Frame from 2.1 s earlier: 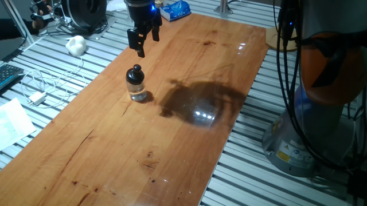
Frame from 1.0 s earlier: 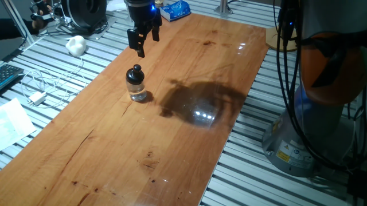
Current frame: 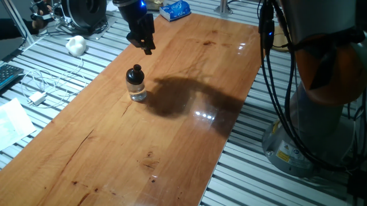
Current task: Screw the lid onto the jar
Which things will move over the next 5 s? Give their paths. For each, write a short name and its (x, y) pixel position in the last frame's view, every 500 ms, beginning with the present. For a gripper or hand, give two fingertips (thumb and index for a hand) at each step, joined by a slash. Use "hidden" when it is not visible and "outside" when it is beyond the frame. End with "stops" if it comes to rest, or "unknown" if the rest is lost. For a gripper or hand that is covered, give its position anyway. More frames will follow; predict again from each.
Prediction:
human hand: (41, 16)/(49, 8) (41, 16)/(49, 8) (41, 15)/(49, 8) (40, 15)/(49, 7) (39, 13)/(49, 7) (36, 11)/(47, 6) (35, 11)/(45, 5) (28, 9)/(37, 3) (19, 7)/(28, 1) (21, 9)/(28, 2) (23, 13)/(29, 5)
gripper: (149, 53)/(152, 49) (151, 51)/(151, 51) (151, 51)/(151, 51) (151, 51)/(151, 51) (151, 51)/(151, 51) (146, 48)/(146, 48) (141, 48)/(141, 48) (141, 48)/(141, 48) (141, 47)/(141, 47) (141, 51)/(141, 51) (142, 61)/(142, 61)

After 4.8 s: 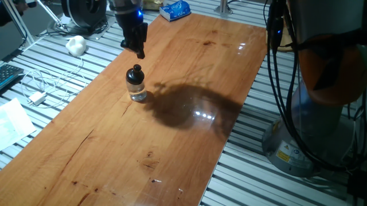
gripper: (142, 61)/(142, 61) (144, 69)/(144, 69) (143, 71)/(143, 71) (141, 68)/(141, 68) (139, 66)/(139, 66) (137, 64)/(137, 64) (135, 64)/(135, 64) (138, 67)/(138, 67) (136, 65)/(136, 65) (137, 63)/(137, 63) (136, 59)/(136, 59)

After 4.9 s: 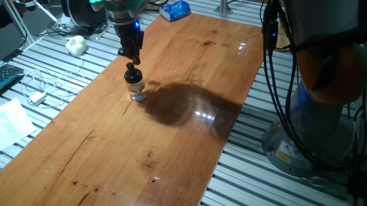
human hand: (22, 12)/(28, 5) (19, 10)/(25, 3) (17, 9)/(22, 1) (16, 9)/(21, 2) (16, 12)/(21, 4) (16, 14)/(21, 5) (16, 15)/(21, 6) (17, 16)/(22, 7) stops
gripper: (137, 62)/(137, 62) (131, 58)/(133, 57) (126, 62)/(132, 54) (121, 63)/(130, 51) (119, 69)/(128, 52) (120, 69)/(128, 53) (124, 73)/(131, 57) (125, 76)/(132, 60) (126, 79)/(132, 63) (127, 81)/(134, 65) (128, 82)/(134, 65)

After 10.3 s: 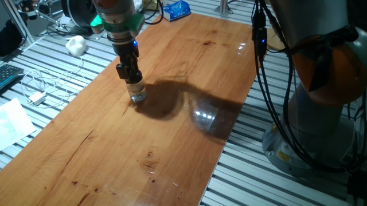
gripper: (129, 82)/(135, 71) (129, 82)/(136, 71) (128, 82)/(136, 71) (127, 82)/(137, 72) (126, 81)/(138, 73) (125, 81)/(139, 72) (125, 80)/(139, 71) (123, 78)/(135, 67) (121, 79)/(131, 65) (122, 80)/(130, 64) (124, 81)/(128, 63)

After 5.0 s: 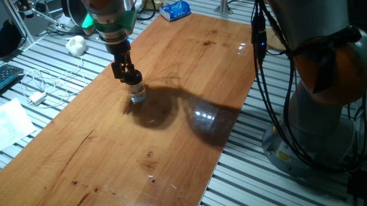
gripper: (124, 81)/(128, 63) (125, 82)/(129, 65) (127, 83)/(131, 67) (129, 84)/(133, 67) (130, 83)/(133, 70) stops

